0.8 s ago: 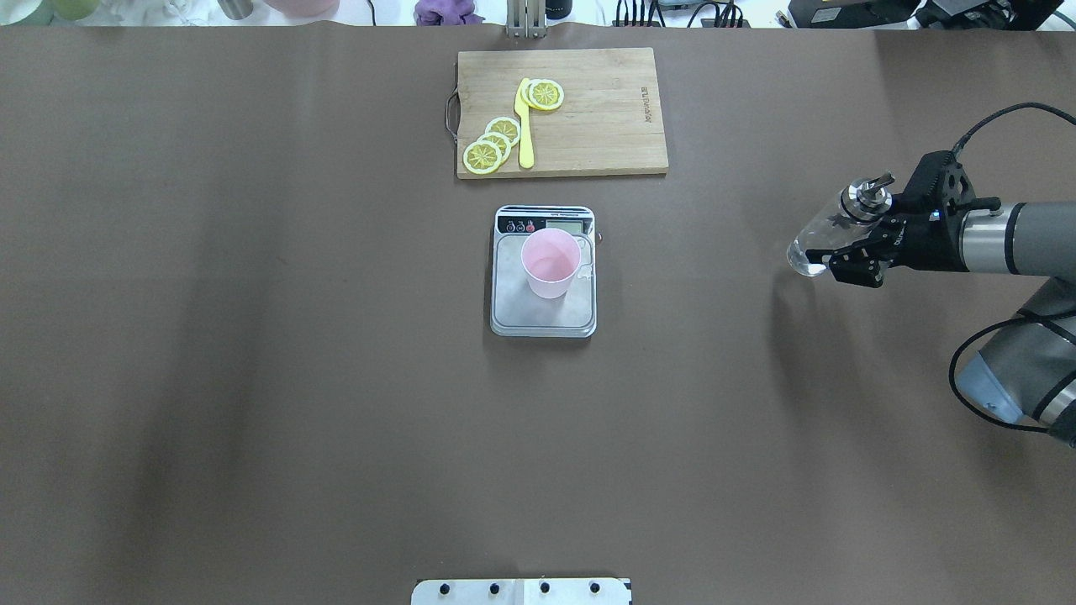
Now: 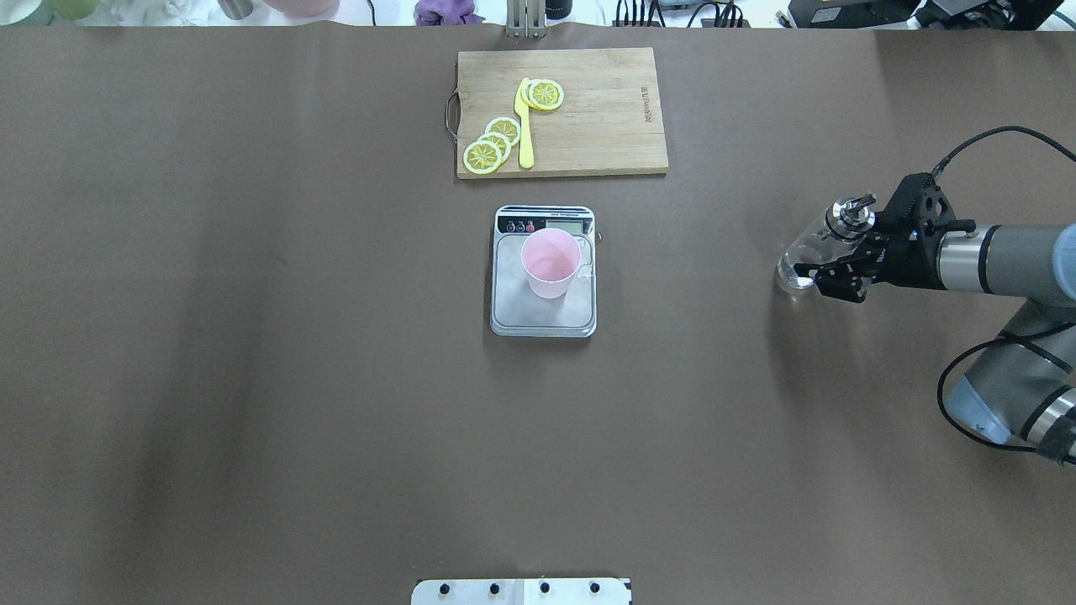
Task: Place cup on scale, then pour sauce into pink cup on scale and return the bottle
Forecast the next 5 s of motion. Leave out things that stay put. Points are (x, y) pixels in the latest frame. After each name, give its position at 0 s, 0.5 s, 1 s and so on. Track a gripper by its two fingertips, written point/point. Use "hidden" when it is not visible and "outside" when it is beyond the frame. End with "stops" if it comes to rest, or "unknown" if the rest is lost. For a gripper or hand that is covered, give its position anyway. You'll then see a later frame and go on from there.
robot's right gripper: (795, 267)/(815, 237) (799, 273)/(819, 244) (798, 274)/(818, 244) (796, 281)/(825, 238) (805, 285)/(834, 242) (856, 308)/(886, 264) (927, 289)/(966, 254) (1053, 256)/outside outside outside outside

